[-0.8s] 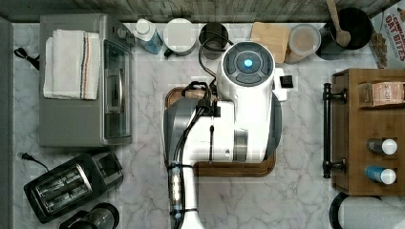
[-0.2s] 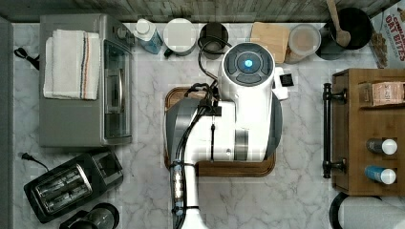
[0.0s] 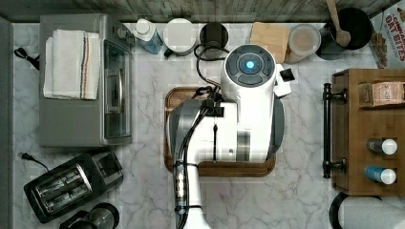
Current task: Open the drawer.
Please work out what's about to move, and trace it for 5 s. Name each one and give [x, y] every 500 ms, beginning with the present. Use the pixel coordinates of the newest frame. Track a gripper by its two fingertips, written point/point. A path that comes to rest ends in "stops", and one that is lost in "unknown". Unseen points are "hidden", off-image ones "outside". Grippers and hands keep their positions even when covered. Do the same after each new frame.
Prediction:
gripper: [257, 116]/[228, 102] [272, 109]/[240, 108] [305, 114]/[274, 115] [342, 122]/[310, 120] [351, 119]/[320, 117] [340, 121]/[311, 120] [336, 126]/[308, 126] [335, 123]/[308, 123] [334, 124]/[307, 124] [333, 124]/[306, 123] [328, 125]/[301, 124]

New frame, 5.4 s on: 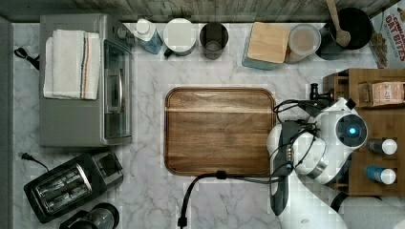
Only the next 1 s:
wooden drawer with black handle: [363, 132] [341, 132] [321, 132]
gripper: [319, 125]/[293, 124] [294, 125]/[268, 122] [269, 124]/[244, 123]

